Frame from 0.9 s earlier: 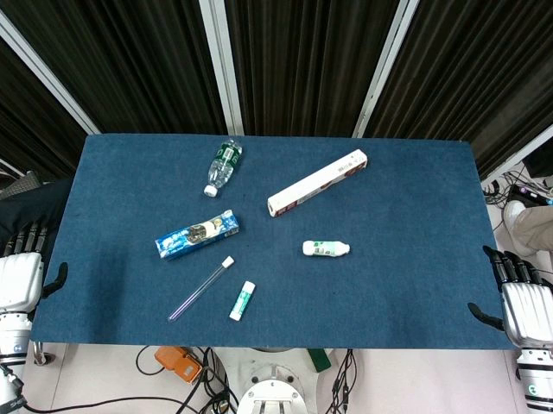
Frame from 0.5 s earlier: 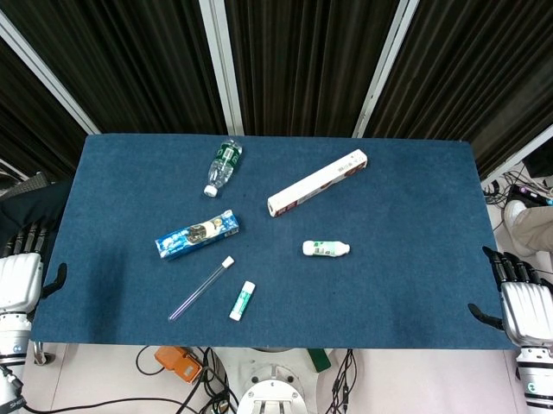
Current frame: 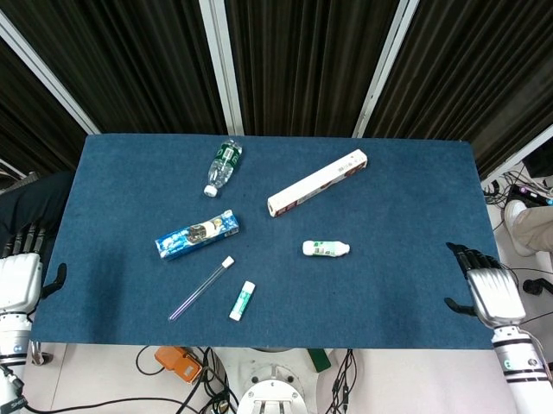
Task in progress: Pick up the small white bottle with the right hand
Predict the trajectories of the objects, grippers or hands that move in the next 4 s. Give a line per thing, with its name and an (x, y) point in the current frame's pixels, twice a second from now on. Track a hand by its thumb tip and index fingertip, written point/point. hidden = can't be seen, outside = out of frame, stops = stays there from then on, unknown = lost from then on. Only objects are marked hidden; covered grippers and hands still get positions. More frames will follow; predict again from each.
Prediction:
small white bottle with green label: (326, 248) (326, 248) (326, 248) (326, 248) (326, 248) (326, 247) (326, 243) (339, 213) (347, 192)
right robot hand: (446, 299)/(448, 243) (379, 265)/(363, 222) (351, 265)/(335, 229) (332, 262)/(318, 233) (319, 258)/(307, 234) (317, 256)/(310, 236) (320, 253)/(314, 234) (330, 222)/(330, 201) (337, 201)/(341, 179)

